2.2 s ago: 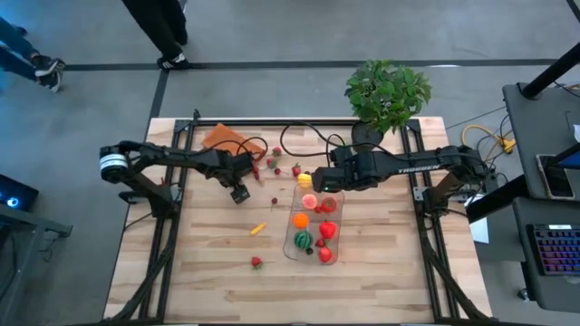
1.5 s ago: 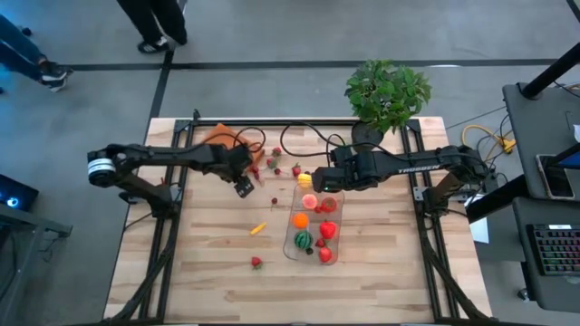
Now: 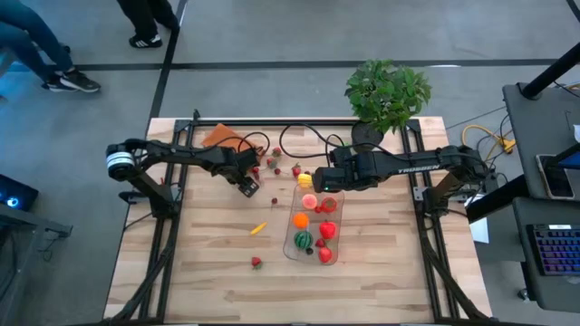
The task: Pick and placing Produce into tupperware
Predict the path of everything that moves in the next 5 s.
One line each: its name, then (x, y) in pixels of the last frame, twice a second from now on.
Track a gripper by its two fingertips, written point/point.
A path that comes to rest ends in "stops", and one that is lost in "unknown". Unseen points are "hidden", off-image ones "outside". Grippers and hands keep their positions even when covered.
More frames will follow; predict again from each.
small strawberry: hidden hidden (265, 181) (290, 197) (308, 209) (316, 218) stops
robot's left gripper: (241, 177)/(248, 184) (242, 178)/(246, 182) (267, 179)/(269, 185) (294, 196)/(294, 203) (308, 204)/(309, 214) (284, 185)/(288, 201) (247, 164)/(254, 180) (237, 165)/(244, 181) stops
robot's right gripper: (327, 176)/(342, 172) (327, 176)/(342, 173) (326, 174)/(341, 170) (334, 156)/(350, 153) (344, 160)/(360, 158) (338, 169)/(354, 169) (334, 165)/(349, 167) (332, 156)/(345, 162) (334, 152)/(345, 159) (339, 144)/(350, 151) (342, 146)/(353, 154)

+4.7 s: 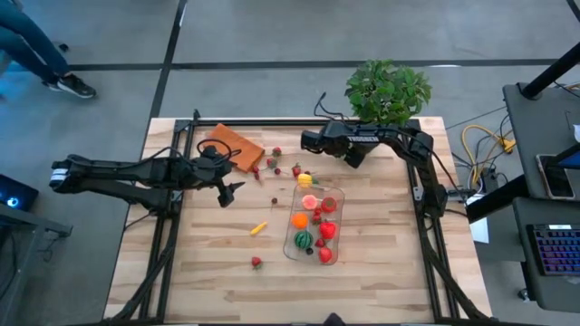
light green oval fruit: hidden hidden hidden hidden (321, 149) (320, 173) (319, 212) (316, 227) (312, 236) stops
robot's left gripper: (237, 165)/(244, 181) (237, 164)/(244, 179) (237, 164)/(244, 179) (237, 164)/(244, 180) (237, 164)/(244, 180) (238, 167)/(244, 183) (240, 180)/(246, 193) (241, 183)/(246, 196) (249, 188)/(253, 203) (263, 185)/(260, 203) (283, 168)/(280, 183)
robot's right gripper: (338, 145)/(349, 153) (342, 148)/(352, 155) (341, 148)/(350, 155) (333, 147)/(343, 154) (313, 142)/(325, 148) (312, 198)/(327, 197) (312, 222)/(326, 220) (309, 219)/(327, 216) (306, 206)/(326, 204) (309, 192)/(329, 190) (312, 178)/(331, 178)

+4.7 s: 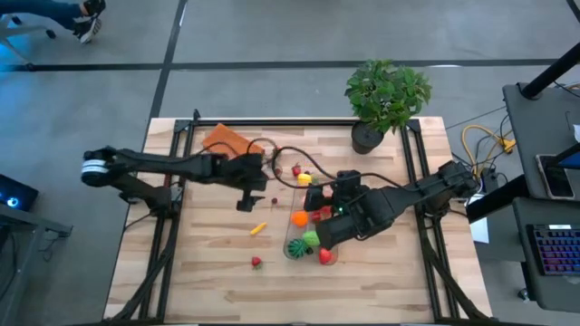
yellow toy corn: (304, 180) (304, 180) (304, 180) (305, 181) (306, 182) (307, 183) (307, 184) (307, 184) (307, 184) (309, 178) (311, 168)
robot's left gripper: (269, 178)/(266, 195) (291, 167)/(286, 183) (302, 170)/(297, 185) (306, 171)/(301, 186) (309, 174)/(304, 189) (312, 177)/(307, 192) (313, 176)/(308, 191) (311, 177)/(307, 191) (310, 175)/(306, 190) (310, 177)/(307, 187) (311, 163)/(309, 174)
robot's right gripper: (311, 184)/(330, 183) (312, 176)/(331, 178) (312, 175)/(332, 178) (317, 174)/(337, 176) stops

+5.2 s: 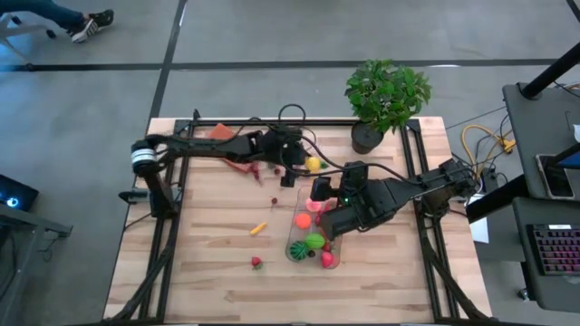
yellow toy corn: (312, 164) (313, 193) (314, 210) (317, 214) stops
robot's left gripper: (311, 158)/(310, 170) (312, 199)/(307, 210) (309, 178)/(306, 197) (300, 154)/(299, 169) (308, 163)/(306, 177) (296, 162)/(296, 176) (257, 157)/(260, 173) (240, 163)/(244, 177) (242, 165)/(247, 179) stops
robot's right gripper: (320, 176)/(341, 177) (320, 176)/(341, 177) (320, 178)/(341, 179) (320, 178)/(341, 179) (321, 180)/(341, 180) (322, 183)/(342, 186) (305, 174)/(325, 173) (302, 177)/(315, 166) (305, 182)/(312, 167) (305, 168)/(319, 158) (307, 180)/(320, 169)

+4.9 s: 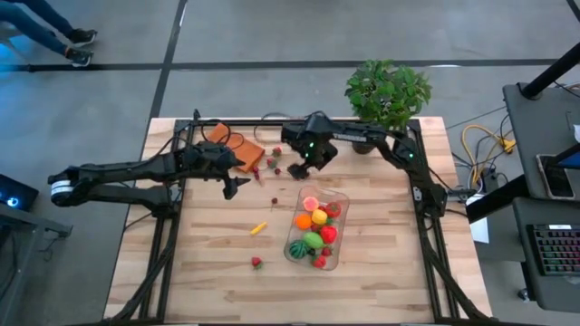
robot's left gripper: (245, 164)/(250, 178) (245, 164)/(250, 178) (246, 164)/(250, 178) (246, 164)/(251, 178) (246, 164)/(251, 177) (246, 163)/(250, 177) (246, 163)/(251, 177) (246, 163)/(251, 177) (251, 169)/(254, 182) (276, 164)/(277, 180) (294, 163)/(297, 177)
robot's right gripper: (305, 178)/(319, 170) (306, 180)/(316, 167) (304, 179)/(314, 169) (303, 177)/(313, 170) (306, 176)/(311, 172) (306, 175)/(309, 173) (294, 163)/(298, 161) (304, 213)/(309, 209) (298, 196)/(314, 188) (307, 163)/(325, 158) (308, 165)/(326, 159)

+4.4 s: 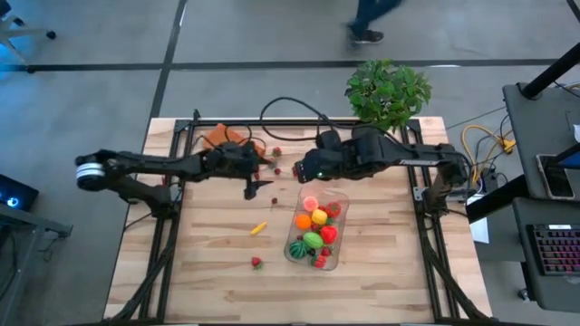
red strawberry with stem: (296, 170) (296, 170) (296, 170) (296, 170) (296, 170) (296, 169) hidden hidden hidden (299, 234) (299, 234)
robot's left gripper: (272, 164)/(273, 180) (293, 163)/(296, 177) (295, 165)/(299, 178) (296, 165)/(301, 178) (297, 167)/(300, 178) (298, 168)/(300, 174) (302, 160)/(304, 166) (309, 201)/(307, 208) (309, 203)/(308, 217) (279, 191)/(276, 210) (254, 213)/(247, 231)
robot's right gripper: (306, 165)/(324, 160) (308, 164)/(326, 159) (312, 164)/(329, 157) (312, 162)/(329, 156) (314, 163)/(332, 156) (316, 163)/(333, 156) (316, 162)/(333, 155) (317, 155)/(334, 150) (316, 156)/(336, 152) (321, 157)/(342, 154) (322, 160)/(343, 153)

